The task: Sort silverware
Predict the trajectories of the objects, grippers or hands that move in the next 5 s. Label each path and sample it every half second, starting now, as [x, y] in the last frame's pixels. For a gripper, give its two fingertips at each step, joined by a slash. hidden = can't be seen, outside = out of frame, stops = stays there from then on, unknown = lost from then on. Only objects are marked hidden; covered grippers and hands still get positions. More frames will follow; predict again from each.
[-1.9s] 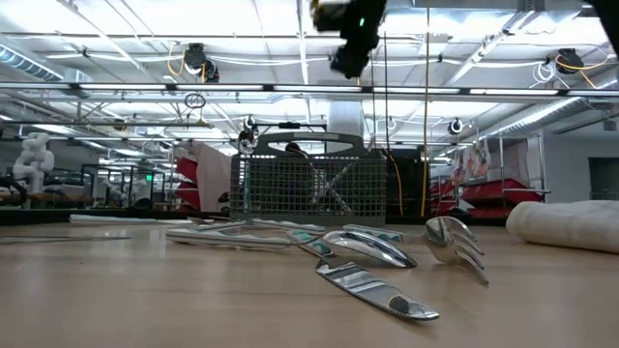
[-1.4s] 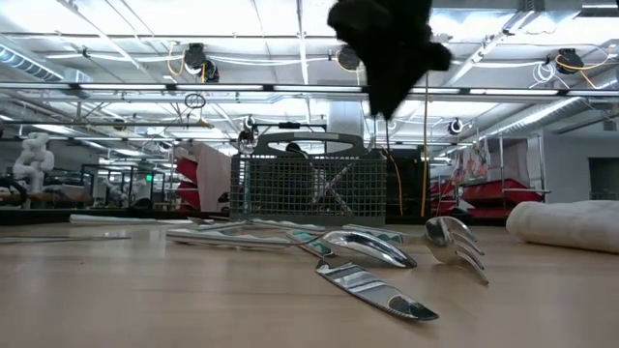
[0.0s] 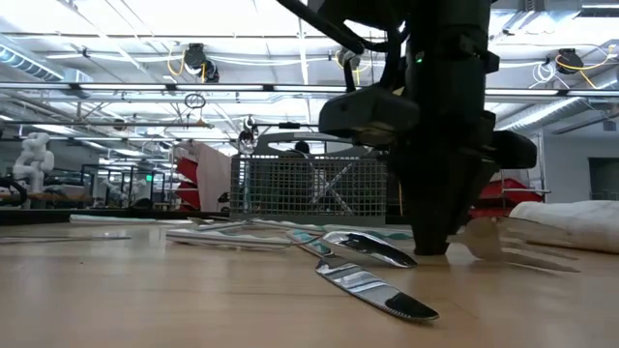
fork with pale patterned handle: [484, 244] [410, 105] [383, 85] [363, 97] [355, 133] [347, 164] [343, 171] stops
robot's right gripper: [442, 273]/[443, 273] [397, 119]/[397, 119] [389, 90]/[389, 90] [369, 93]/[369, 93] [363, 121]/[363, 121] [366, 135]/[359, 132] [367, 120]/[359, 109] [364, 111]/[377, 107] [354, 118]/[371, 124] [357, 131]/[373, 136] [356, 153]/[366, 156]

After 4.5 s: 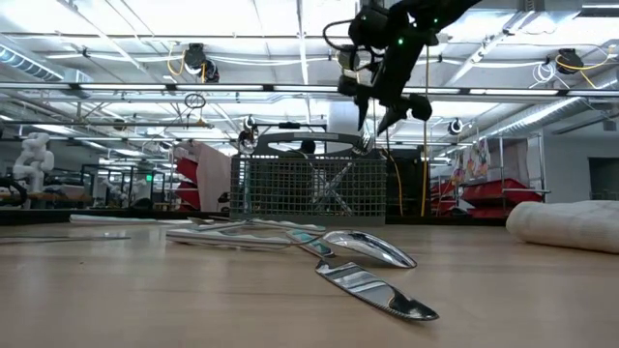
robot's right gripper: [357, 131]/[373, 136] [356, 153]/[366, 156] [360, 151]/[360, 151] [346, 129]/[346, 129] [354, 140]/[371, 141] [353, 135]/[372, 137] [349, 148]/[367, 149] [357, 133]/[375, 134] [376, 101]/[395, 103] [355, 132]/[375, 139] [357, 140]/[376, 148]

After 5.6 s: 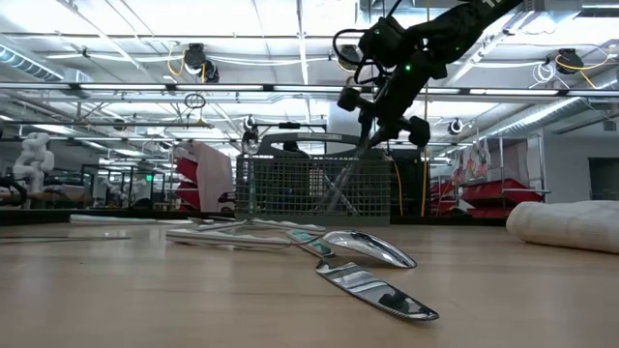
fork with pale patterned handle: [347, 171] [319, 130] [322, 128] [301, 137] [284, 158] [299, 164] stops
gray cutlery basket: [312, 184] [266, 180] [266, 180] [266, 179] [259, 179] stops
spoon with teal handle: [251, 169] [202, 161] [202, 161] [203, 161] [197, 161] stops
knife with teal patterned handle: [330, 182] [285, 174] [285, 174] [286, 173] [281, 168] stops
robot's left gripper: outside outside outside outside outside outside outside outside outside outside [153, 28]/[157, 21]
robot's right gripper: [357, 143]/[362, 146] [343, 107]/[343, 107] [336, 105]/[336, 105] [306, 111]/[306, 111] [281, 127]/[289, 126] [287, 97]/[296, 96] [303, 114]/[305, 111] [306, 128]/[306, 125] [303, 136]/[302, 133] [302, 140]/[302, 139] [313, 150]/[313, 150]

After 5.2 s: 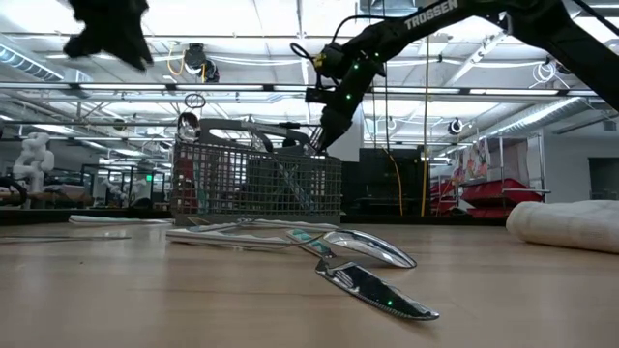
fork with pale patterned handle: [296, 165] [296, 165] [301, 166] [309, 166] [328, 168] [345, 171] [356, 170] [366, 169] stops
gray cutlery basket: [255, 179] [255, 179] [261, 179] [271, 180] [294, 182] [316, 183] [327, 183] [338, 184] stops
spoon with teal handle: [194, 161] [194, 161] [201, 162] [211, 163] [234, 166] [256, 169] [267, 170] [278, 170] [282, 170] [282, 170] hidden
knife with teal patterned handle: [280, 168] [280, 168] [285, 169] [293, 171] [313, 174] [335, 176] [345, 176] [355, 176] stops
robot's left gripper: [145, 75]/[151, 68] [147, 144]/[155, 138] [153, 174]/[162, 170] [185, 176]/[194, 172] [210, 181]/[218, 176] [237, 172]/[244, 166] [258, 165]/[264, 159] [248, 117]/[252, 109] outside outside outside
robot's right gripper: [315, 151]/[315, 151] [320, 152]/[320, 152] [325, 133]/[325, 133] [336, 131]/[336, 131] [341, 134]/[341, 134] [342, 134]/[342, 134] [345, 106]/[345, 106] [361, 23]/[361, 23] [337, 27]/[332, 39] [274, 141]/[278, 147] [267, 206]/[273, 208]

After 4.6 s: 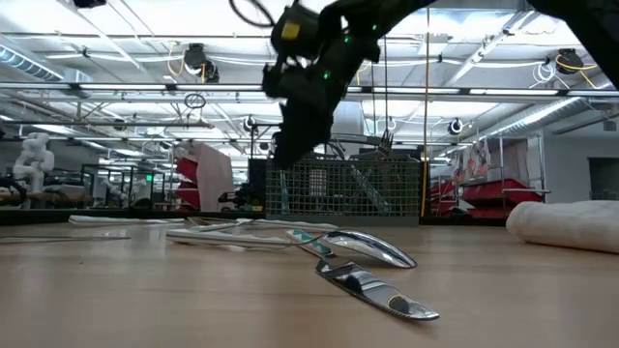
knife with white patterned handle: [269, 223] [269, 223] [269, 223] [275, 218] [286, 197] [287, 177] [294, 122] [304, 92] [310, 103] stops
utensil with teal and white handle: [225, 226] [225, 226] [225, 226] [228, 224] [233, 214] [232, 208] [249, 216] [278, 229] stops
robot's right gripper: [272, 161]/[277, 166] [263, 214]/[271, 216] [266, 244]/[274, 244] [276, 244]/[277, 244] [279, 199]/[279, 199] [276, 184]/[276, 184] [297, 116]/[297, 116] [291, 88]/[291, 88] [312, 104]/[312, 104] [314, 109]/[314, 109] [302, 89]/[302, 89]

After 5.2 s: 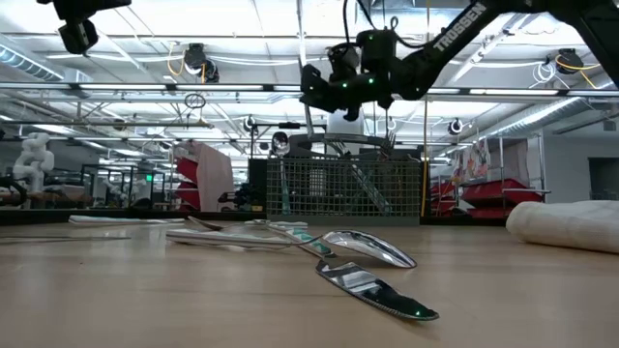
knife with white patterned handle: [307, 104] [304, 121] [301, 137] [303, 155] [309, 174] [313, 186] [313, 186] [313, 186] hidden [313, 186] [313, 186]
utensil with teal and white handle: [278, 229] [278, 229] [278, 229] [278, 229] [278, 229] [278, 229] [278, 229] [278, 229] [286, 229] [296, 184] [307, 103]
robot's left gripper: [131, 4]/outside [132, 5]/outside [132, 5]/outside [132, 5]/outside [132, 5]/outside [128, 18]/[125, 3] [127, 19]/[125, 4] stops
robot's right gripper: [301, 99]/[301, 99] [297, 114]/[297, 114] [297, 119]/[297, 119] [294, 118]/[299, 121] [296, 54]/[300, 58] [301, 94]/[307, 100] [273, 189]/[291, 196] [262, 223]/[281, 229] [301, 253]/[305, 253] [297, 200]/[297, 200] [293, 78]/[293, 78]

